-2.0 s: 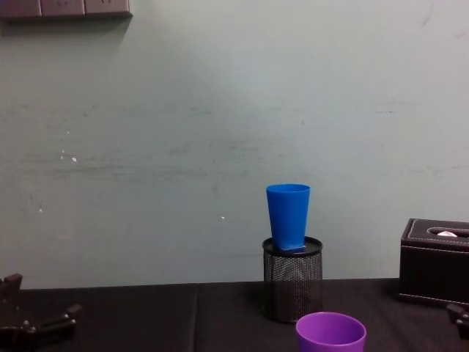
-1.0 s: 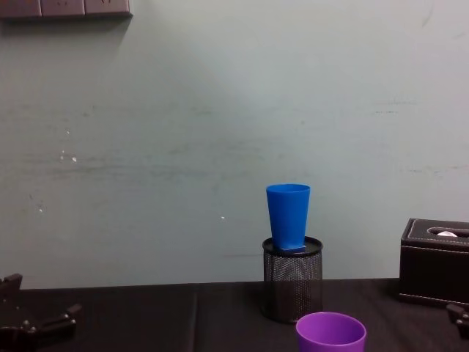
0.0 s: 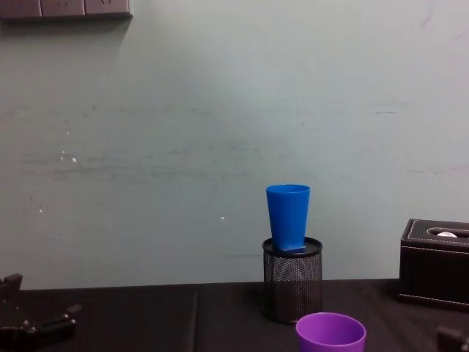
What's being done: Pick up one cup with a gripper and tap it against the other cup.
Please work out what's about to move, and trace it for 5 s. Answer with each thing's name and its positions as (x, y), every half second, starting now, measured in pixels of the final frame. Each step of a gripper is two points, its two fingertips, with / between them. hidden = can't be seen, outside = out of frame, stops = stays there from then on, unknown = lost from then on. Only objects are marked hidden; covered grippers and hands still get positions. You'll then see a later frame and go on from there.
purple plastic cup: (331, 343) (331, 343) (331, 343) (331, 343) (331, 343) (331, 343) (331, 343) (331, 343) (331, 343) (331, 342) (327, 304)
right gripper: (414, 351)/(440, 337) (388, 351)/(414, 334) (345, 351)/(374, 339) (327, 351)/(360, 332) (310, 351)/(345, 326) (295, 351)/(333, 320) (295, 351)/(333, 320) (296, 351)/(333, 321) (297, 350)/(332, 323) (298, 349)/(331, 325) (295, 291)/(329, 273)

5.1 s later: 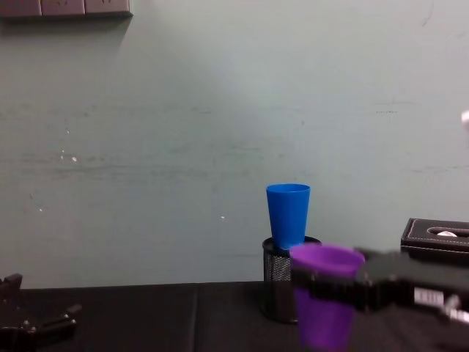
purple plastic cup: (326, 295) (311, 228) (311, 225) (310, 221) (310, 220) (310, 220) (308, 219) (299, 209) (291, 199) (289, 196) (290, 195)
right gripper: (294, 277)/(328, 260) (280, 208)/(315, 197) (279, 204)/(314, 193) (279, 201)/(314, 190) (278, 199)/(314, 188) (278, 199)/(314, 188) (277, 197)/(311, 187) (270, 188)/(302, 179) (263, 179)/(294, 171) stops

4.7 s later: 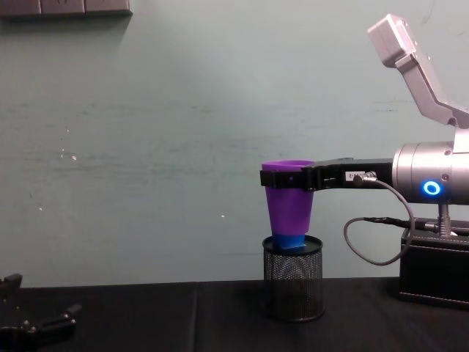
purple plastic cup: (289, 196) (291, 195) (293, 194) (295, 194) (296, 193) (296, 190) (295, 188) (295, 188) stops
right gripper: (262, 178)/(292, 171) (264, 177)/(293, 170) (267, 176)/(295, 169) (269, 176)/(297, 170) (270, 177)/(298, 170) (270, 174)/(298, 168) (270, 172)/(298, 166) (269, 172)/(297, 166) stops

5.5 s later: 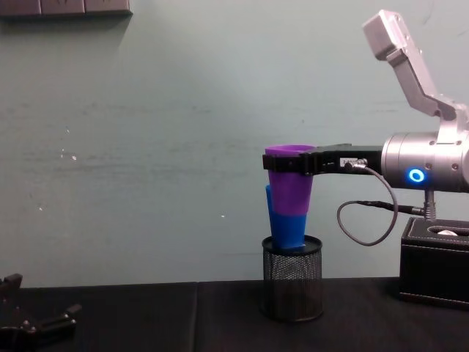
purple plastic cup: (290, 178) (291, 182) (293, 195) (297, 226) (305, 264) (313, 288) (313, 299) (312, 307) (311, 317) (310, 332) (312, 342)
right gripper: (265, 162)/(294, 156) (264, 163)/(294, 157) (264, 174)/(297, 166) (266, 208)/(300, 193) (272, 249)/(306, 228) (279, 274)/(313, 251) (280, 285)/(314, 262) (279, 293)/(313, 269) (278, 307)/(312, 283) (278, 331)/(311, 306) (280, 349)/(314, 323)

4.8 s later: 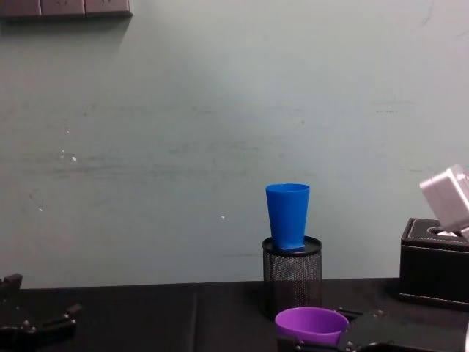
right gripper: (280, 347)/(314, 320) (280, 351)/(314, 329) (278, 351)/(316, 327) (278, 342)/(318, 312) (318, 303)/(367, 283) (362, 286)/(419, 279) (368, 295)/(426, 288) stops

